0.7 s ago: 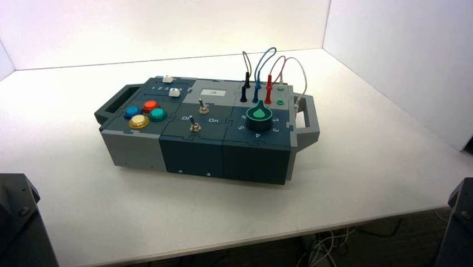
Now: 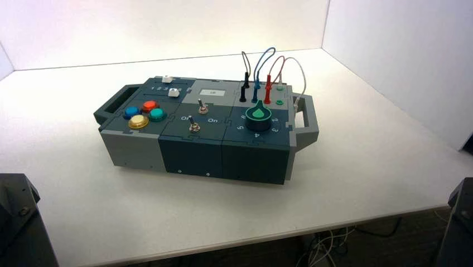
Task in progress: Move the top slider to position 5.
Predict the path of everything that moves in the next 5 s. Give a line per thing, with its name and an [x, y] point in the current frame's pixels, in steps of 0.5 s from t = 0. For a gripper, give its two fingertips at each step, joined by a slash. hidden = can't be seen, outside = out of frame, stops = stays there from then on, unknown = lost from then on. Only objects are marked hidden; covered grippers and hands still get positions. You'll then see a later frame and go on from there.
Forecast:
robot's right gripper: outside outside [209, 47]/[209, 47] [179, 46]/[179, 46] [149, 48]/[150, 48] [156, 68]/[156, 67] [155, 69]/[155, 69] [162, 69]/[162, 69] stops

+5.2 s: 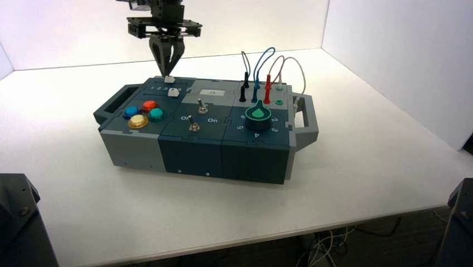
white slider knob: [169, 79] [170, 79] [171, 79] [172, 80] [174, 80] [176, 80] [178, 80] [179, 80] stops
robot's right gripper: [161, 69]/[161, 69] [160, 70]/[160, 70] [160, 70]/[160, 70] [161, 74]/[162, 74] [162, 75]/[162, 75] [164, 75]/[164, 75] [166, 76]/[166, 76] [168, 77]/[168, 77] [171, 77]/[172, 77] [175, 77]/[175, 77] [173, 71]/[173, 71]

